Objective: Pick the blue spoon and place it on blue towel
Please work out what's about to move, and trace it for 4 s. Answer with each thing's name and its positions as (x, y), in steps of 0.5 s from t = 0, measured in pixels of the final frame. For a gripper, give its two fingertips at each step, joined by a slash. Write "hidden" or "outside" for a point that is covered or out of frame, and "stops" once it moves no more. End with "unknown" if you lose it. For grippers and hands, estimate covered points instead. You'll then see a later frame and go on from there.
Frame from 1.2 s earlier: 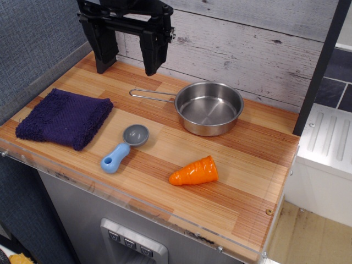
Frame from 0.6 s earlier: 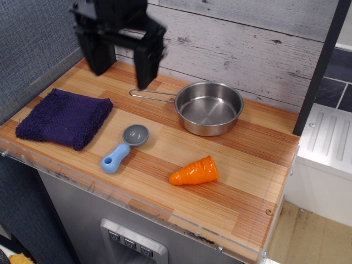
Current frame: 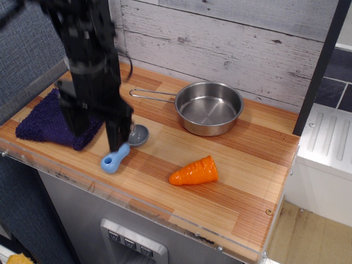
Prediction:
blue-handled gray spoon: (125, 147) (125, 147) (132, 149) (115, 137) (81, 118) (65, 114) (64, 116) stops
black robot gripper: (79, 134)/(116, 150) (98, 153)/(133, 170) (117, 157)/(139, 168) (104, 145)/(120, 153) (69, 126)/(87, 135) (51, 118)/(71, 126) (45, 116)/(68, 122) (60, 96)/(91, 106) (68, 85)/(105, 96)

